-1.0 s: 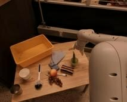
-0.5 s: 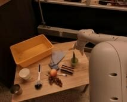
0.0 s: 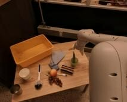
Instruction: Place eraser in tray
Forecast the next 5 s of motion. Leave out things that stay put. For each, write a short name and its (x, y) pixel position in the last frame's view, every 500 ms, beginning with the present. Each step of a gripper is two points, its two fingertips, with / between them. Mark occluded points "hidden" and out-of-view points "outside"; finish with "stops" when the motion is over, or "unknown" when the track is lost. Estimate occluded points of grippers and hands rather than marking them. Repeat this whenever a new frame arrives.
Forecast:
robot's right gripper: (69, 50)/(81, 54) (69, 50)/(81, 54) (69, 50)/(81, 54) (69, 50)/(81, 53) (70, 49)/(82, 51) (68, 50)/(80, 51) (65, 55)/(77, 53) (66, 62)/(75, 56) (62, 63)/(71, 56) (55, 69)/(63, 59) (59, 73)/(65, 63)

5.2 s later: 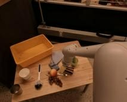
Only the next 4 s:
black and white striped eraser: (67, 70) (67, 70) (67, 70) (66, 71) (60, 61) (54, 51) (48, 43) (44, 43) (41, 44)
robot's right gripper: (60, 72)/(66, 63) (60, 72)/(66, 64) (61, 72)/(65, 67) (62, 69)/(63, 67) (62, 60)/(63, 59) (54, 47)/(56, 46) (43, 41)/(45, 40) (36, 41)/(43, 38) (34, 42)/(44, 39)

